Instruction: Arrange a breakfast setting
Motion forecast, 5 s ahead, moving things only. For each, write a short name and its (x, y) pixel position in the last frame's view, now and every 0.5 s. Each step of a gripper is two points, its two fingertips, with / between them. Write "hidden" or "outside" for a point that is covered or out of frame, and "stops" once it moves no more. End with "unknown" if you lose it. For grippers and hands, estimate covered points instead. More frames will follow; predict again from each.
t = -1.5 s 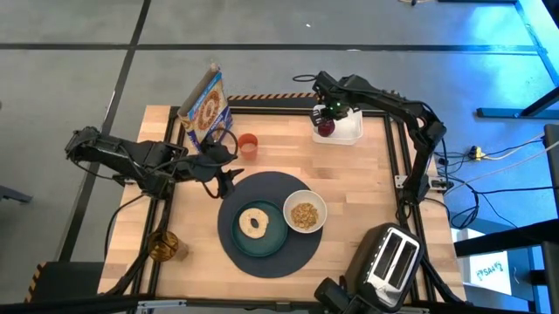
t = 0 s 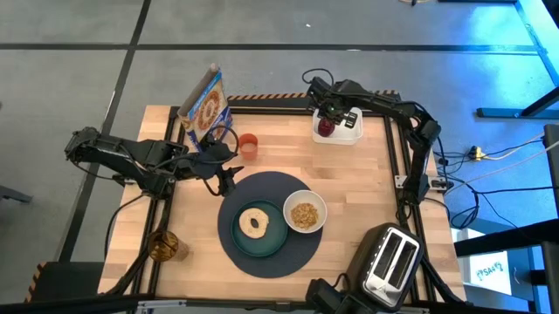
red apple: (326, 127) (325, 127) (325, 125) (314, 123) (288, 155) (273, 198) (275, 223) (273, 226) stops
robot's left gripper: (238, 155)/(243, 167) (238, 155)/(243, 167) (238, 155)/(243, 167) (238, 155)/(243, 167) (237, 156)/(244, 165) (237, 158)/(244, 166) (237, 167)/(244, 174) (239, 162)/(247, 169) (237, 136)/(245, 143) stops
robot's right gripper: (325, 118)/(330, 120) (325, 120)/(329, 122) (327, 121)/(327, 121) (320, 117)/(320, 117) (284, 151)/(284, 151) (274, 200)/(274, 200) (276, 222)/(276, 221) (276, 226)/(277, 219) (276, 175)/(281, 165) (280, 152)/(286, 143) (281, 143)/(288, 135)

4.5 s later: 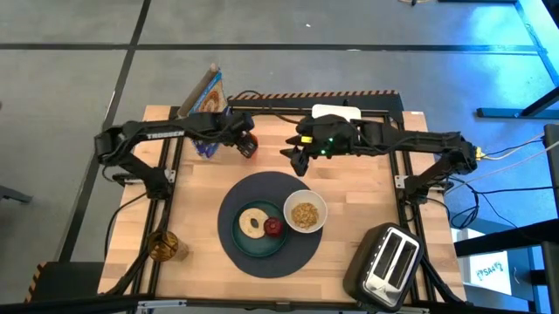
small orange cup: (248, 147) (248, 147) (255, 153) (269, 166) (266, 183) stops
amber glass: (167, 247) (167, 247) (167, 247) (167, 247) (167, 247) (167, 247) (167, 247) (166, 247) (165, 247) (166, 252) (172, 262)
robot's left gripper: (238, 135)/(247, 142) (238, 136)/(244, 142) (249, 147)/(249, 148) (264, 158)/(264, 158) (263, 174)/(263, 175) (250, 163)/(254, 169) (186, 215)/(189, 222) (153, 227)/(157, 235) (146, 230)/(150, 237) (147, 236)/(147, 236) (146, 237)/(146, 238)

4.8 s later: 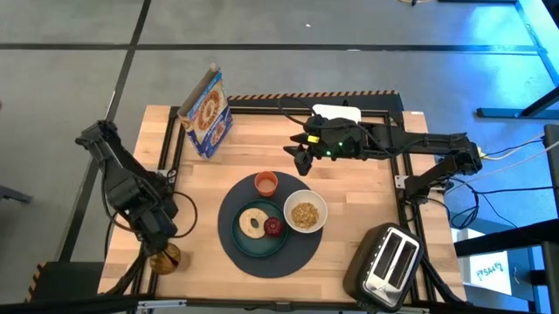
metal spoon: (163, 251) (169, 260) (175, 250) (204, 234) (233, 219) (266, 209) (284, 205) (283, 194) (259, 148) (258, 142) (255, 143)
amber glass: (169, 259) (177, 267) (183, 270) stops
robot's left gripper: (146, 237)/(146, 237) (145, 239)/(145, 239) (147, 230)/(147, 231) (138, 223)/(139, 224) (192, 203)/(193, 204) (242, 196)/(243, 196) (252, 188)/(252, 189) (249, 180)/(250, 183) (246, 147)/(249, 155) (257, 135)/(260, 143) (262, 140)/(262, 141)
robot's right gripper: (284, 147)/(290, 139) (281, 145)/(288, 136) (278, 146)/(284, 138) (266, 162)/(268, 153) (254, 178)/(255, 170) (251, 191)/(251, 182) (255, 192)/(255, 186) (256, 177)/(256, 177) (251, 126)/(251, 126) stops

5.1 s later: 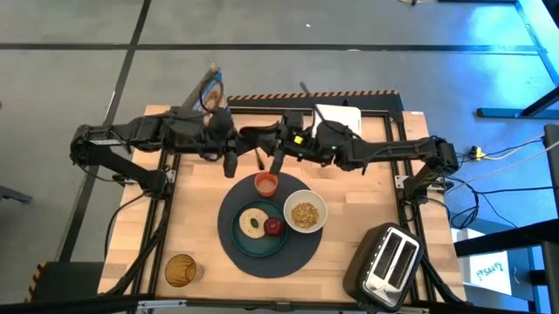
metal spoon: (254, 144) (233, 188) (230, 204) (228, 209) (229, 210) (231, 211) stops
robot's left gripper: (260, 143)/(260, 144) (240, 183)/(240, 183) (234, 200)/(234, 200) (231, 204)/(231, 204) (232, 205)/(232, 205) (232, 209)/(232, 210) (229, 213)/(234, 214) (236, 180)/(235, 186) (238, 172)/(238, 172) (222, 175)/(222, 175) (219, 172)/(219, 172)
robot's right gripper: (248, 127)/(248, 126) (257, 132)/(262, 122) (257, 137)/(263, 127) (258, 138)/(263, 129) (258, 137)/(264, 127) (259, 138)/(264, 129) (260, 137)/(265, 129) (294, 142)/(295, 138) (323, 169)/(323, 168) (345, 176)/(345, 176) (348, 164)/(348, 164)

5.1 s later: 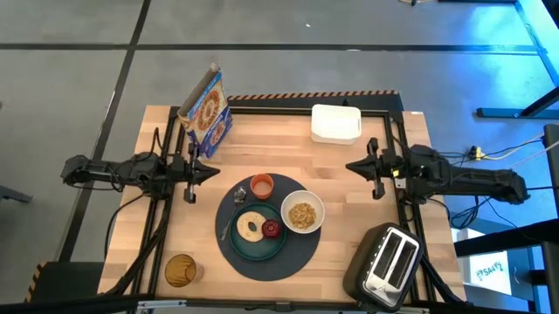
robot's right gripper: (347, 167)/(347, 167) (358, 171)/(358, 171) (356, 175)/(356, 175) (354, 178)/(354, 178) (353, 181)/(353, 181) stops

